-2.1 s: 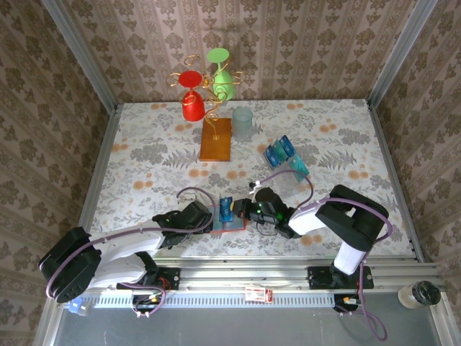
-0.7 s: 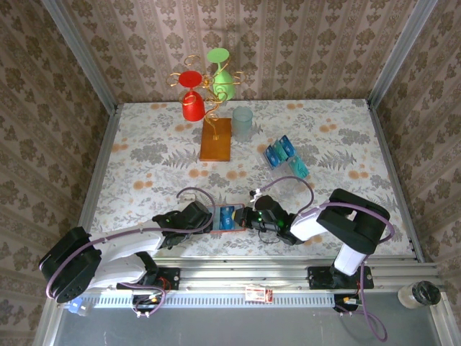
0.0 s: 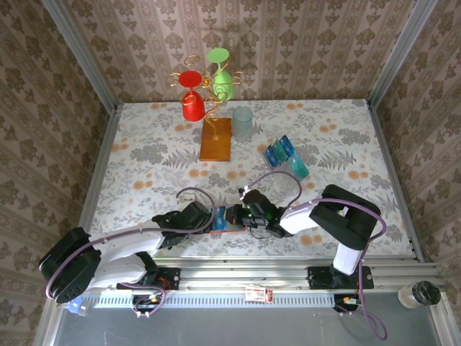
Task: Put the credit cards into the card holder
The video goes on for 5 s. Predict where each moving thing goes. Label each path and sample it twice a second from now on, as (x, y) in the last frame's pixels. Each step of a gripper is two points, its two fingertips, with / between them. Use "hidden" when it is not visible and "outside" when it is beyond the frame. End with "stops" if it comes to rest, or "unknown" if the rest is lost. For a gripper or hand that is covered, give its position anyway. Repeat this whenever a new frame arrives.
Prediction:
blue credit card: (220, 218) (218, 218) (215, 219) (212, 220) stops
robot's left gripper: (180, 218)/(206, 218) (175, 216)/(200, 213) (171, 222)/(197, 219) (172, 221)/(197, 219) (172, 220)/(198, 217) (169, 219)/(194, 215) (169, 221)/(195, 217) (170, 220)/(196, 217) (169, 216)/(194, 211) (175, 207)/(199, 203) (181, 206)/(205, 202)
robot's right gripper: (225, 215)/(225, 215) (224, 214)/(227, 214) (225, 215)/(225, 215) (219, 219)/(219, 219) (216, 219)/(216, 219) (219, 216)/(219, 216) (219, 218)/(219, 218) (216, 217)/(216, 217) (214, 209)/(217, 208) (232, 209)/(247, 205) (242, 211)/(247, 210)

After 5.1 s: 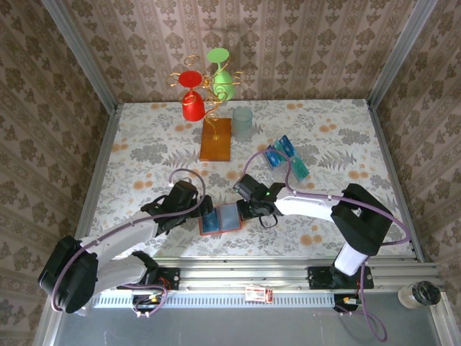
blue credit card: (210, 220) (218, 219) (218, 219) (218, 219) (218, 219) (218, 219) (222, 218) hidden hidden hidden hidden
red card holder: (220, 218) (228, 218) (228, 218) (228, 218) (228, 218) (228, 218) (231, 217) (239, 217) (247, 216) stops
robot's left gripper: (183, 206)/(207, 202) (193, 202)/(216, 199) (204, 202)/(226, 199) (205, 207)/(227, 204) (205, 207)/(228, 205) (207, 208)/(229, 205) (216, 199)/(237, 195) (233, 199)/(252, 196) (248, 196)/(266, 193) (265, 198)/(281, 197) (272, 197)/(284, 198)
robot's right gripper: (245, 210)/(246, 210) (254, 211)/(254, 211) (254, 212)/(254, 212) (254, 212)/(254, 212) (254, 212)/(254, 212) (254, 212)/(254, 212) (253, 211)/(253, 211) (255, 205)/(255, 205) (262, 198)/(272, 199) (278, 201)/(285, 203) (281, 203)/(287, 206)

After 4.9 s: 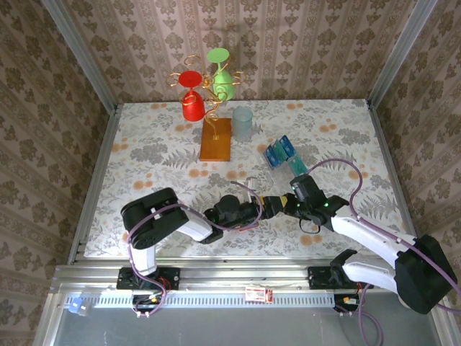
robot's left gripper: (271, 198)/(284, 199) (242, 177)/(259, 173) (189, 161)/(208, 153) (183, 185)/(202, 176) (200, 198)/(222, 196) (212, 208)/(235, 210) (218, 205)/(241, 208) (215, 208)/(238, 212) (215, 206)/(238, 213) (217, 203)/(239, 214) (217, 202)/(239, 214)
robot's right gripper: (281, 204)/(288, 206) (268, 200)/(275, 201) (214, 205)/(221, 203) (226, 208)/(231, 207) (250, 210)/(254, 210) (249, 210)/(253, 210) (250, 210)/(253, 210) (250, 209)/(254, 210) (259, 201)/(265, 202) (257, 206)/(263, 206) (256, 205)/(261, 205)

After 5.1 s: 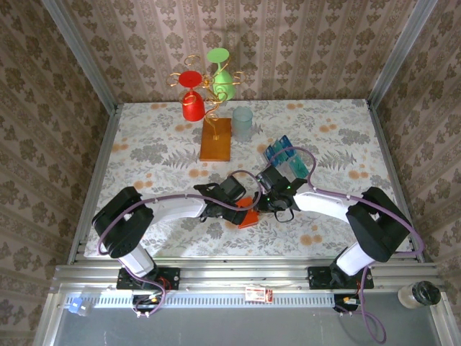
robot's left gripper: (217, 202)/(239, 214) (217, 202)/(239, 214) (217, 202)/(239, 214) (217, 202)/(239, 214) (217, 202)/(239, 214) (217, 202)/(239, 214) (216, 201)/(238, 213) (216, 201)/(237, 212) (202, 195)/(226, 203) (170, 168)/(196, 168) (136, 152)/(163, 149)
robot's right gripper: (256, 206)/(260, 206) (258, 206)/(258, 206) (253, 206)/(253, 206) (251, 208)/(251, 208) (251, 209)/(251, 209) (251, 210)/(251, 210) (252, 215)/(252, 215) (251, 213)/(260, 215) (266, 196)/(281, 199) (303, 157)/(326, 170) (325, 142)/(348, 156)

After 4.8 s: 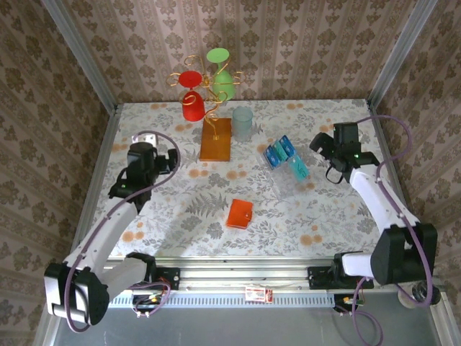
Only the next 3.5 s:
robot's left gripper: (145, 153)/(172, 151) (129, 159)/(156, 155) (130, 163)/(157, 160) (137, 166)/(162, 166) (141, 166)/(166, 166) stops
robot's right gripper: (319, 142)/(341, 158) (327, 153)/(352, 163) (322, 156)/(347, 162) (315, 160)/(340, 163) (313, 160)/(338, 163) stops

